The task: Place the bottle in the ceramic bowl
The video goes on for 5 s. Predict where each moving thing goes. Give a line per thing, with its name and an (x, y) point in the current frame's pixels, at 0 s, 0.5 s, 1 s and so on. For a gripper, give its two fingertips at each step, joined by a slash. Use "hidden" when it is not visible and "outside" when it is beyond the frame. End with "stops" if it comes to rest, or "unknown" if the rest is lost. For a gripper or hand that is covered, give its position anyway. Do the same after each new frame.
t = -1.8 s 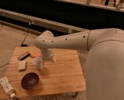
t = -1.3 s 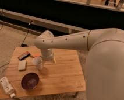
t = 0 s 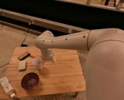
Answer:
robot's right gripper: (43, 66)/(55, 65) (43, 66)/(55, 65) (41, 65)/(53, 64) (30, 64)/(43, 60) (11, 68)/(25, 61) outside/(14, 67) outside/(12, 74) outside/(11, 82) outside/(11, 86) outside/(9, 84) outside/(9, 82)

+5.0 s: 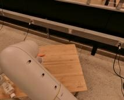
white plastic bottle: (8, 87) (8, 87) (8, 87) (5, 80) (7, 73) (15, 73) (24, 76) (26, 76) stops
robot's right gripper: outside/(9, 82) outside/(8, 78) (3, 85)/(6, 82) (2, 76)/(3, 76) outside/(0, 65) (8, 64)/(9, 64) (18, 70)/(19, 69) (21, 70)/(22, 69) (21, 70)/(22, 70) (22, 71)/(23, 71) (20, 73)/(26, 69)

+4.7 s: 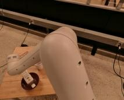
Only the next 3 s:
robot's right gripper: (22, 72)/(23, 71) (18, 74)/(27, 67) (17, 75)/(29, 66) (17, 75)/(30, 66) (16, 70)/(30, 62) (24, 61)/(39, 56) (26, 62)/(40, 58)

